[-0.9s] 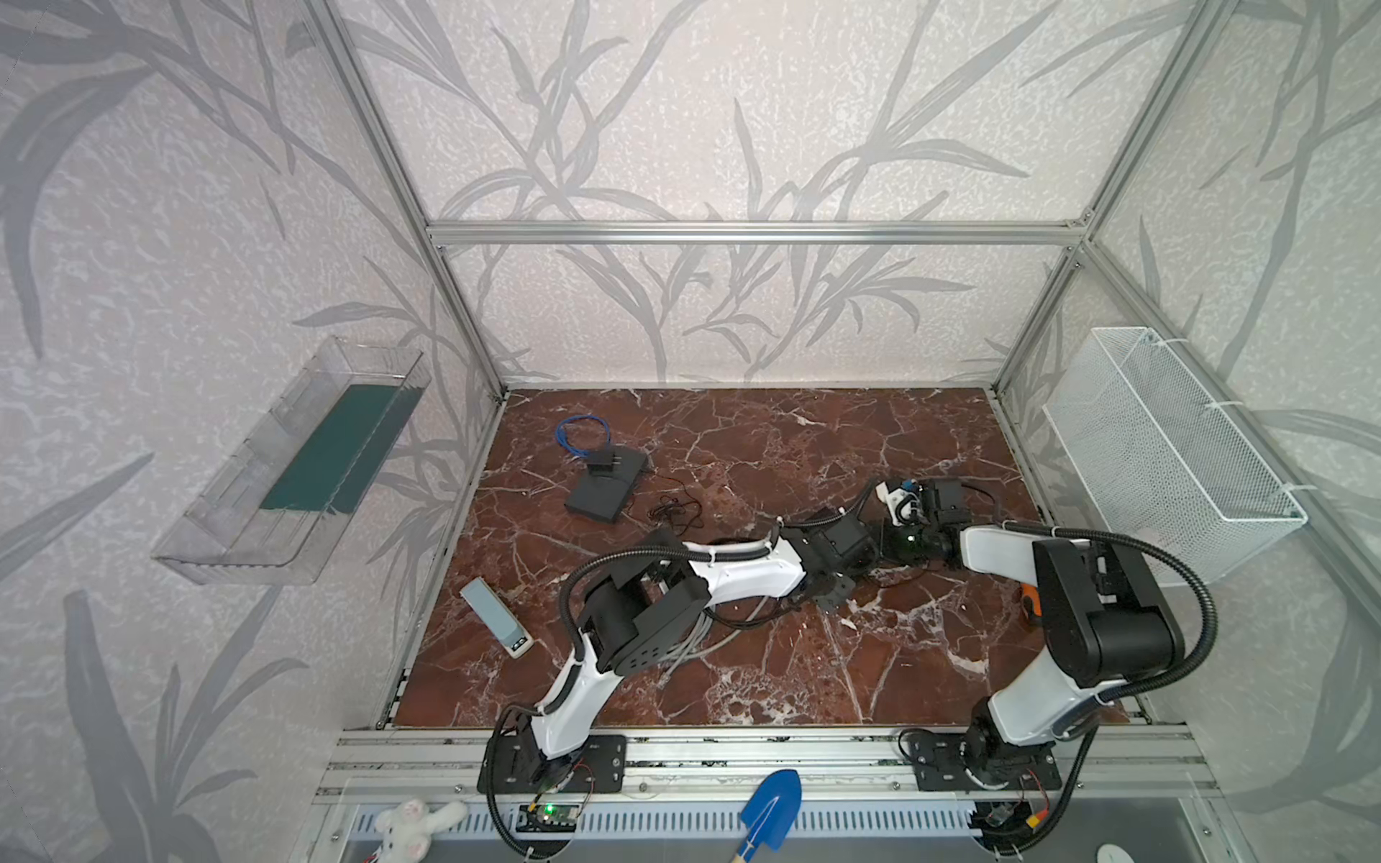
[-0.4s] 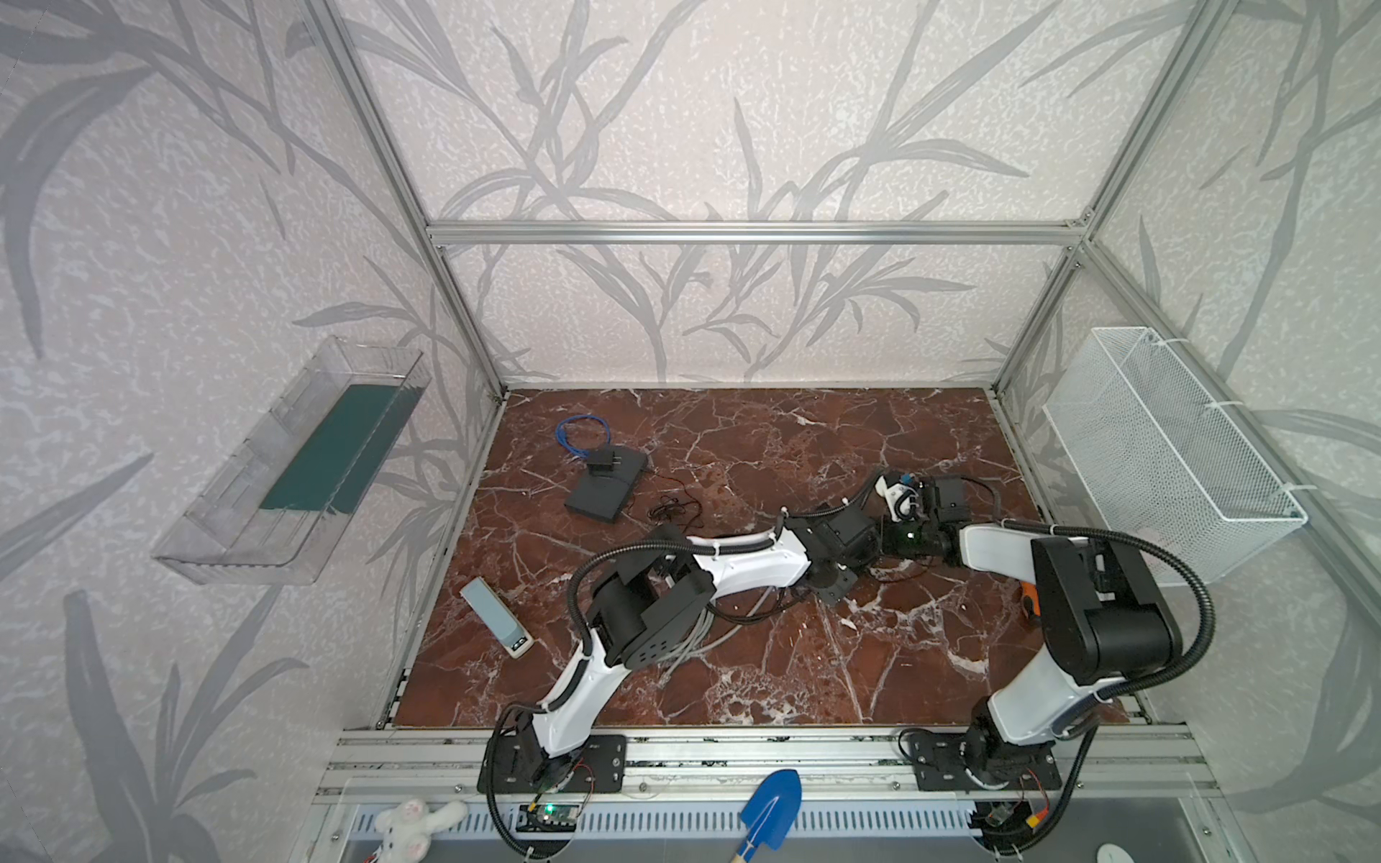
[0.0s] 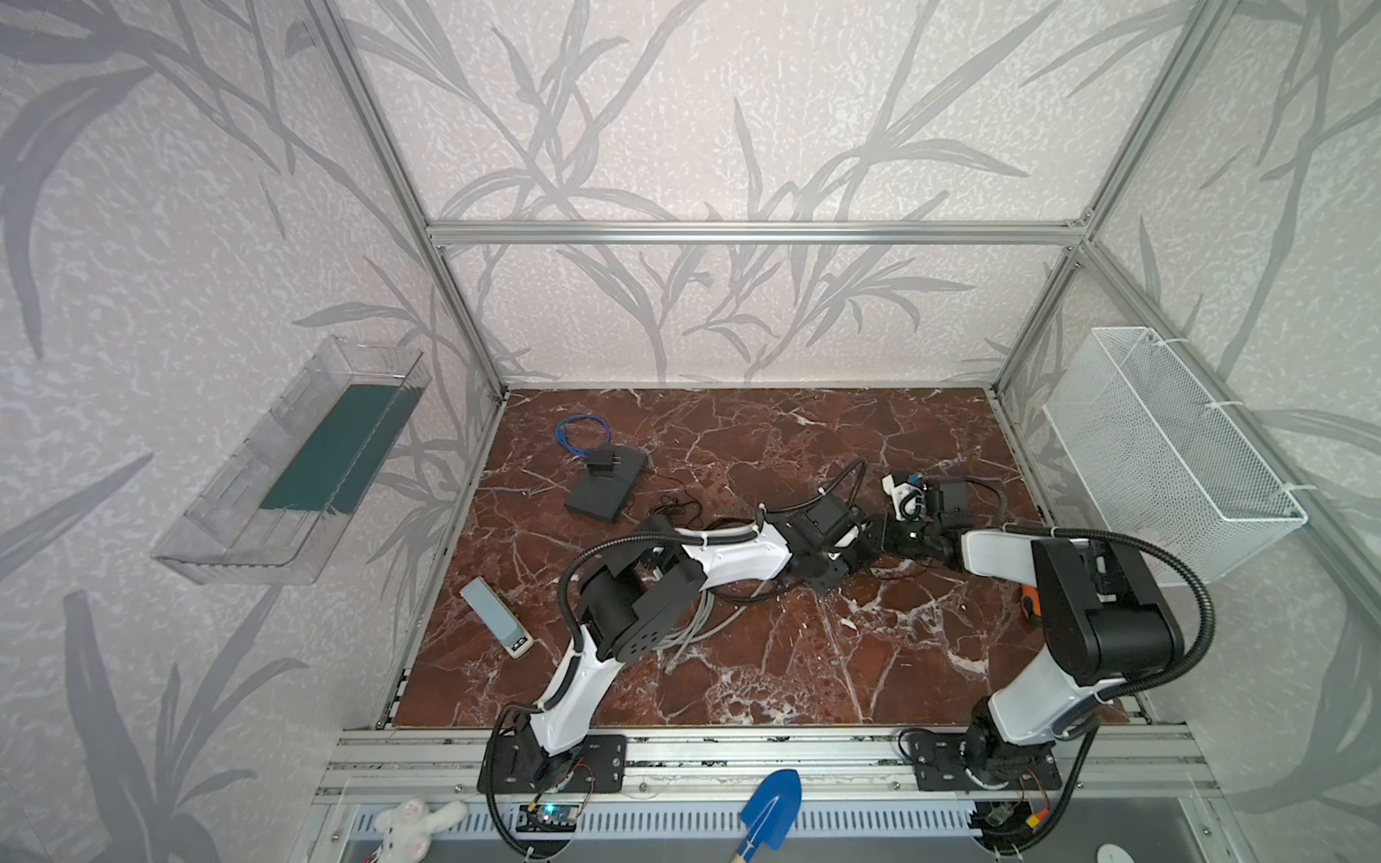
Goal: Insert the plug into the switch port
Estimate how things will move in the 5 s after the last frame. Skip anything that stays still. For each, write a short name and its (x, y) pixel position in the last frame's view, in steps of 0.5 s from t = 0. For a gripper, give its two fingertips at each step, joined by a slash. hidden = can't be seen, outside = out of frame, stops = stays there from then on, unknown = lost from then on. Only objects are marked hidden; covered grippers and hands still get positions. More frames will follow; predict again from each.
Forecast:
black network switch: (839, 561) (839, 544) (837, 533) (839, 529) (838, 531) (836, 543) (836, 532) stops
coiled black cable with plug: (744, 567) (747, 550) (747, 542) (748, 539) (747, 543) (742, 557) stops
coiled grey cable: (671, 598) (671, 585) (671, 576) stops
robot's left gripper: (827, 566)/(829, 568) (833, 552)/(836, 554) (832, 543)/(835, 546) (834, 540)/(837, 542) (834, 539)/(837, 542) (832, 544)/(843, 555) (779, 478)/(820, 508) (616, 507)/(667, 514) (554, 505)/(607, 500) stops
robot's right gripper: (847, 536)/(857, 540) (853, 521)/(863, 525) (851, 519)/(860, 523) (852, 515)/(862, 519) (852, 515)/(863, 520) (859, 527)/(872, 535) (866, 506)/(901, 518) (906, 530)/(955, 537) (921, 529)/(975, 532) (911, 521)/(963, 523) (891, 508)/(941, 505)

